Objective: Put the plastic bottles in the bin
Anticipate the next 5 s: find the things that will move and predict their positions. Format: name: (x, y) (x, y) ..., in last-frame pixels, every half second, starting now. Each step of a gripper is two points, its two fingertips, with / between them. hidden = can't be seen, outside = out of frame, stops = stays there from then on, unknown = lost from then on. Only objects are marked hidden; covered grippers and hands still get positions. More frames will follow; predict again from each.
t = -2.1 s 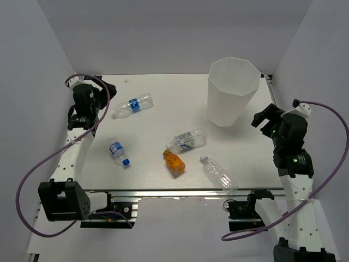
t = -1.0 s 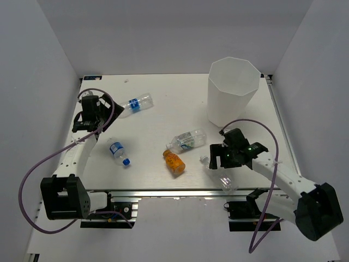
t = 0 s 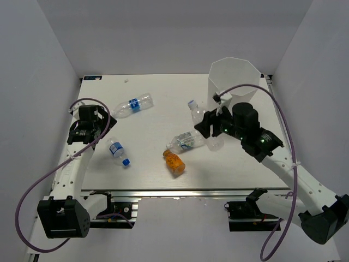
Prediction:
clear unlabelled bottle: (206, 126) (219, 65) (226, 95) hidden (228, 97) (228, 97) (228, 97) hidden hidden hidden (232, 102)
small blue-capped bottle: (119, 152) (119, 152) (119, 152) (129, 138) (156, 116) (167, 105) (177, 94) (219, 61) hidden hidden hidden
robot's left gripper: (100, 134)/(113, 121) (103, 146)/(115, 133) (108, 152)/(118, 141) (119, 137)/(127, 130) (151, 110)/(159, 105) (162, 102)/(170, 96) (159, 100)/(172, 92) (133, 101)/(148, 90) (125, 107)/(140, 96) (120, 118)/(135, 108) (118, 130)/(133, 119)
robot's right gripper: (195, 125)/(205, 119) (222, 41)/(236, 39) (222, 61)/(241, 57) (202, 92)/(215, 79) (167, 130)/(175, 120) (165, 124)/(171, 120) (172, 115)/(177, 113) (215, 77)/(220, 77) (217, 77)/(230, 75) (184, 125)/(189, 107) (191, 143)/(188, 126)

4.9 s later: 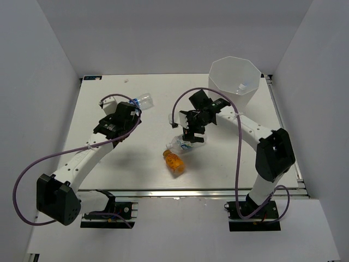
clear bottle with green and white label: (187, 141) (186, 140) (182, 131) (199, 67) (233, 81) (227, 88) (226, 88) hidden (225, 88) stops
orange bottle: (174, 162) (174, 162) (174, 162) (174, 162) (174, 162) (174, 162) (174, 161) (197, 107) (231, 66) (226, 88) (225, 90)
robot's left gripper: (118, 130)/(133, 119) (118, 130)/(134, 120) (120, 133)/(135, 123) (123, 132)/(139, 124) (124, 132)/(140, 123) (120, 131)/(136, 122) (115, 129)/(131, 119) (116, 121)/(132, 111) (117, 114)/(133, 104) (121, 87)/(138, 87) (129, 93)/(141, 100)
robot's right gripper: (191, 142)/(189, 126) (186, 144)/(183, 128) (178, 139)/(178, 128) (193, 63)/(205, 53) (224, 57)/(244, 52) (175, 103)/(190, 91) (170, 166)/(181, 155) (172, 136)/(183, 129) (223, 66)/(238, 64) (223, 74)/(242, 70) (222, 95)/(240, 88)

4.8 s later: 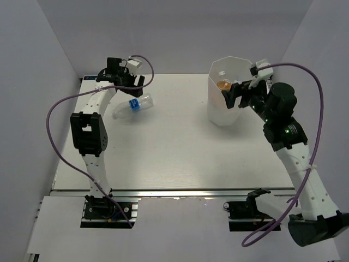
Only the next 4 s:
large blue-label bottle: (133, 106) (135, 107) (136, 94) (175, 100) (190, 105) (220, 73) (237, 66) (240, 79) (244, 80)
robot's left gripper: (129, 87)/(142, 93) (129, 108)/(140, 115) (133, 95)/(141, 99) (175, 96)/(180, 101) (193, 109)/(197, 117) (166, 93)/(181, 96) (143, 100)/(160, 98) (140, 102)/(158, 99) (117, 102)/(133, 95)
robot's right gripper: (223, 90)/(242, 82) (221, 97)/(240, 89) (207, 106)/(222, 96) (184, 108)/(194, 97) (186, 100)/(192, 94) (211, 69)/(224, 66) (236, 40)/(254, 37) (232, 54)/(253, 48) (268, 92)/(288, 99)

